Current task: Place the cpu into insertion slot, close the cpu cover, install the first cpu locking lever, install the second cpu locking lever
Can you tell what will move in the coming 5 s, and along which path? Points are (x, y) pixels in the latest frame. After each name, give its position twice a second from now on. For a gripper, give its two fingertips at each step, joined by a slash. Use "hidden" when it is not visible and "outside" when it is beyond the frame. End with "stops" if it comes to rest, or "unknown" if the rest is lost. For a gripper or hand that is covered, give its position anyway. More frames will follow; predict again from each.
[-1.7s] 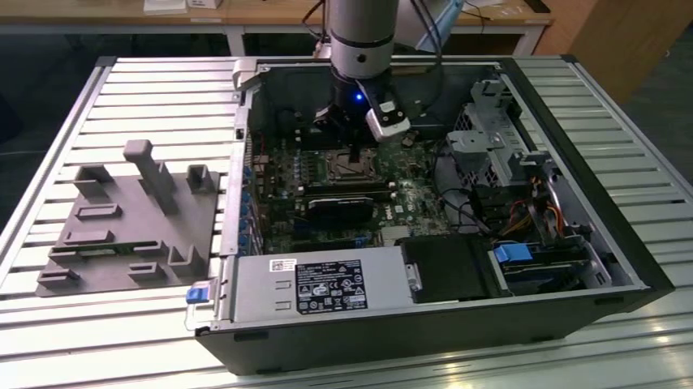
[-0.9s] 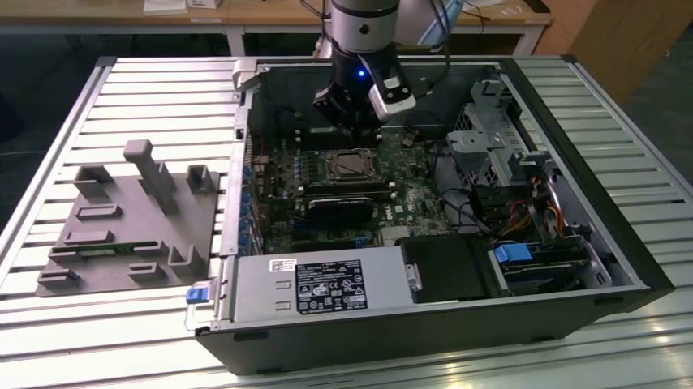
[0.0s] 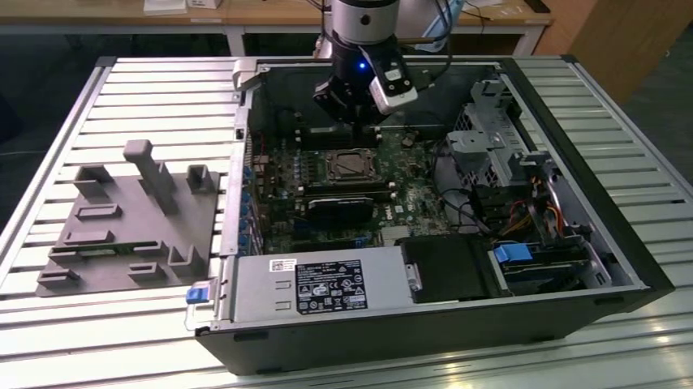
gripper: (357, 145)/(357, 145) (357, 145)/(357, 145) (357, 146)/(357, 146) (358, 148)/(358, 148) (358, 151)/(358, 151) (359, 155)/(358, 155) (358, 157)/(358, 157) (358, 159)/(358, 159) (358, 163)/(358, 163) stops

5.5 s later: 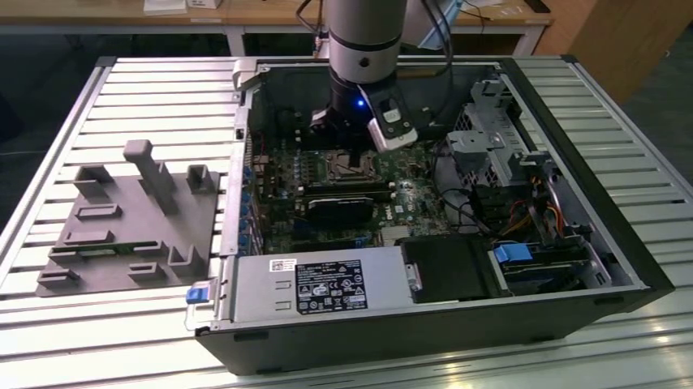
gripper: (355, 167)/(355, 167) (353, 168)/(353, 168) (352, 170)/(352, 170) (350, 172)/(350, 172) (349, 175)/(349, 175) (346, 176)/(346, 176) (345, 176)/(345, 176) (344, 176)/(344, 176) (342, 178)/(342, 178) stops

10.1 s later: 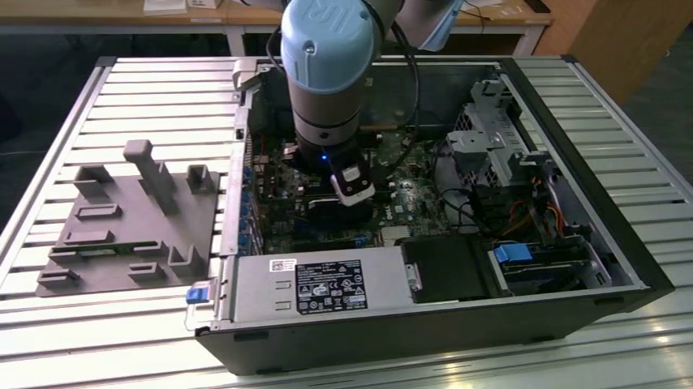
metal CPU socket cover: hidden hidden hidden hidden (334, 159) (337, 160) (340, 162) (344, 163) stops
gripper: (328, 183)/(328, 183) (327, 178)/(327, 178) (327, 171)/(327, 171) (328, 169)/(328, 169) (332, 171)/(331, 171) (343, 170)/(343, 170) (350, 172)/(350, 172) (352, 172)/(352, 172) (354, 171)/(354, 171) (358, 169)/(358, 169) (358, 166)/(357, 166)

